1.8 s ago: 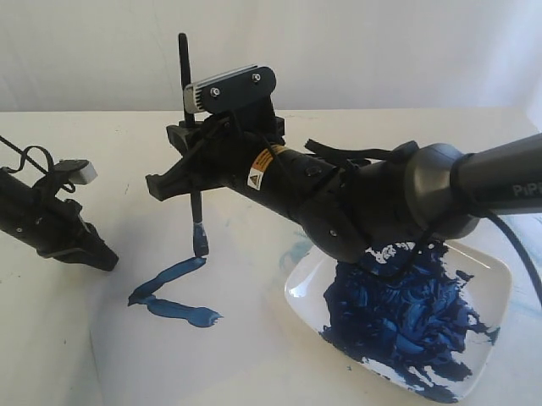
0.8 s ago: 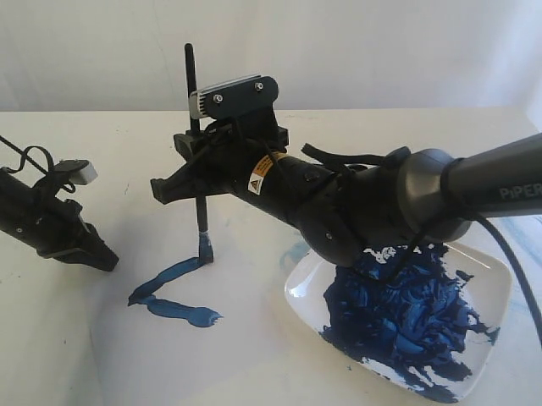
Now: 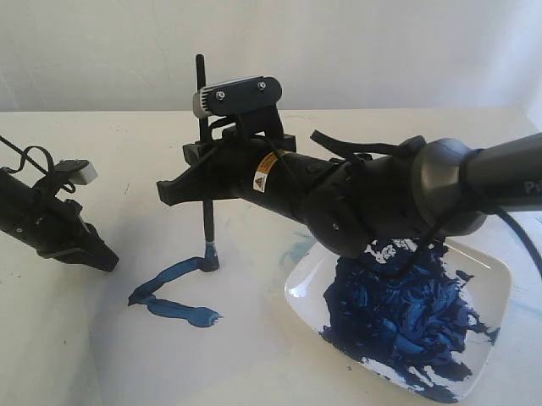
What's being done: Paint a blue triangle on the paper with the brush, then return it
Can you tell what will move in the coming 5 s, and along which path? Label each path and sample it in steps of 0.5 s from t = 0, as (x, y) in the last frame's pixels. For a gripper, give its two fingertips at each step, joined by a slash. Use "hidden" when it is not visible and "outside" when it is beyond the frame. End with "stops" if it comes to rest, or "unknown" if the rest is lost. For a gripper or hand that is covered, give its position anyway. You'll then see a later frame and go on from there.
black paintbrush: (206, 167) (214, 171) (221, 173) (227, 177) (224, 188) (230, 197) (235, 202) (218, 198) (195, 193) (197, 203) (207, 207)
robot's right gripper: (186, 153)/(195, 150) (195, 160)/(203, 158) (201, 161)/(209, 159) (208, 168)/(217, 165) (208, 175)/(216, 173) (208, 187)/(217, 183) (217, 190)/(226, 187) (200, 177)/(209, 174) (174, 170)/(183, 167) (176, 189)/(186, 186) (180, 196)/(189, 192)

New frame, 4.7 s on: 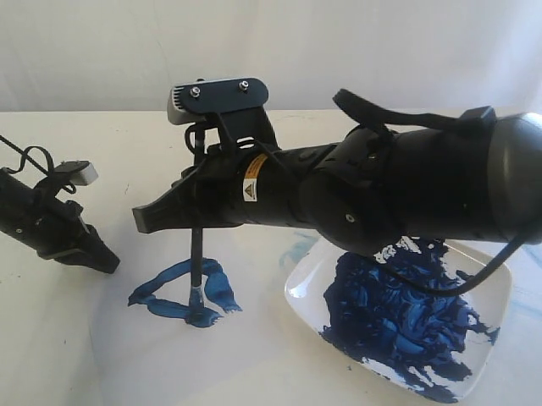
black paintbrush: (198, 207) (213, 206) (228, 205) (240, 181) (250, 142) (325, 101) (434, 119) (486, 143) (466, 178) (455, 202) (450, 229)
robot's left gripper: (116, 269)/(118, 269) (117, 270)/(119, 270) (117, 270)/(119, 270) (117, 270)/(119, 270) (117, 270)/(119, 270) (112, 234)/(114, 234) (30, 167)/(33, 168) outside outside outside outside
robot's right gripper: (177, 191)/(186, 188) (188, 195)/(197, 191) (210, 189)/(219, 186) (221, 186)/(230, 183) (219, 142)/(228, 140) (310, 57)/(320, 56) (428, 61)/(439, 61) (510, 68)/(520, 72) (469, 126)/(475, 132) (453, 184)/(459, 190) (448, 212)/(453, 218)

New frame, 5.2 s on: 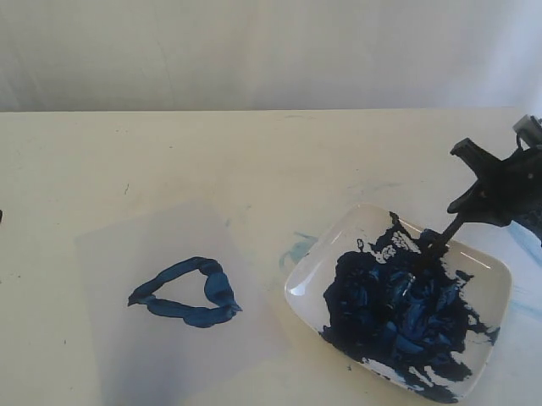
black paintbrush: (453, 228) (454, 232) (455, 236) (456, 240) stops
robot's right gripper: (451, 210)/(457, 216) (457, 206)/(463, 212) (458, 213)/(464, 219) (467, 219)/(472, 225) (467, 230)/(472, 236) (460, 216)/(488, 249) (504, 184)/(540, 210) outside outside stops

